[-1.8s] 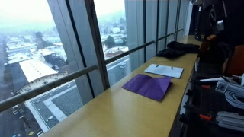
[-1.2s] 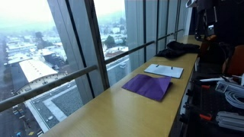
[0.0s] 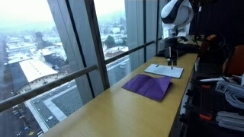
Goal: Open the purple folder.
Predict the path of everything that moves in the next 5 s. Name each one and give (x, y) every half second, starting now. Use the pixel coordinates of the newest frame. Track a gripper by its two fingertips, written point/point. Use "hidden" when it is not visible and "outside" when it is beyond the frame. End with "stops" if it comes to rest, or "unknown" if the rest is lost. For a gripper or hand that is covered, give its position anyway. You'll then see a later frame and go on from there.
purple folder: (148, 87) (148, 87) (148, 87) (148, 87) (148, 87) (147, 87) (148, 85) (148, 76) (149, 69) (149, 73) (146, 74)
gripper: (176, 65)/(171, 65) (172, 71)/(167, 72) (171, 75)/(166, 76) (170, 77)/(165, 78) (170, 79)/(166, 80) (169, 80)/(168, 80) (169, 74)/(169, 74) (168, 61)/(168, 62) (169, 55)/(169, 55) (167, 58)/(167, 59) (161, 60)/(161, 60)

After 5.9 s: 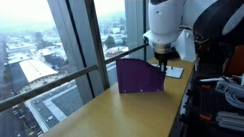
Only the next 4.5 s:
purple folder: (141, 77) (141, 78) (144, 79) (148, 80) (149, 80) (150, 84) (150, 93) stops
gripper: (162, 69)/(162, 70) (162, 74)/(162, 75) (166, 81)/(166, 82) (170, 85)/(170, 85) (168, 83)/(168, 84) (168, 78)/(167, 87) (163, 73)/(160, 84) (160, 62)/(157, 68) (165, 53)/(163, 57) (170, 49)/(169, 51)

